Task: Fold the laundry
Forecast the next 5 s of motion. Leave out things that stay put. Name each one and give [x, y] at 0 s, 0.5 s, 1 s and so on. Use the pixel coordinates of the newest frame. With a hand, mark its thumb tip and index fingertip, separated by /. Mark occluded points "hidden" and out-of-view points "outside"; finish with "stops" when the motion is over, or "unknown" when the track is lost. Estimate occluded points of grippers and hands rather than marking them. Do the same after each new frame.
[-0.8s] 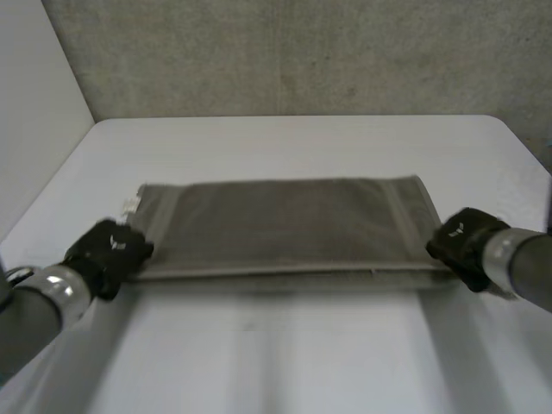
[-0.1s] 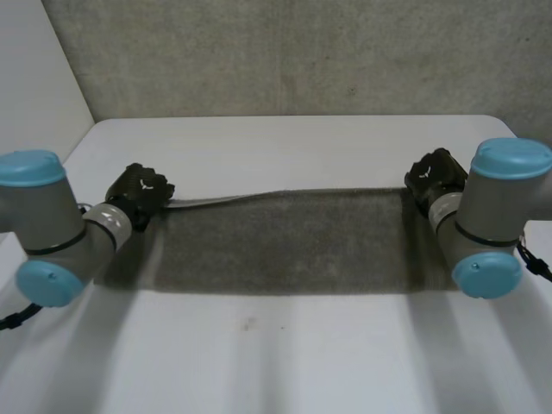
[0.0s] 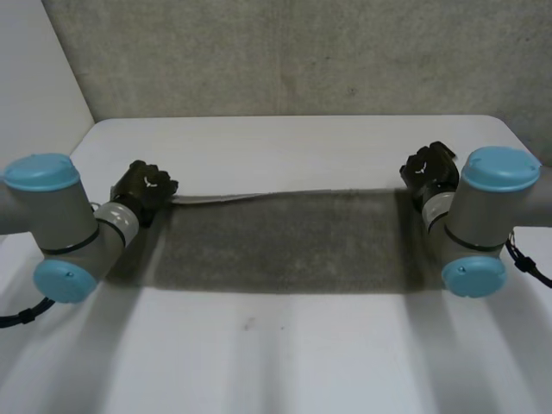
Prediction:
gray towel: [289, 241] [289, 246] [289, 249] [327, 254] [362, 259] [316, 258] [300, 263] [291, 261] [273, 261] [273, 270] [273, 273]
left hand: [166, 203]/[176, 185] [157, 203]/[168, 145] [149, 203]/[161, 113] [147, 202]/[155, 110] [145, 197]/[152, 103] [149, 200]/[159, 105] [182, 234]/[200, 146] [204, 260]/[228, 178] [203, 245]/[220, 161] [233, 252]/[247, 170] [229, 284]/[247, 205]
right hand: [412, 188]/[403, 172] [441, 235]/[426, 198] [463, 276]/[446, 227] [461, 285]/[447, 247] outside [260, 219]/[245, 198] [312, 254]/[299, 228] [334, 271]/[323, 244] [269, 245]/[252, 207] [321, 251]/[301, 180] [324, 263]/[296, 196]

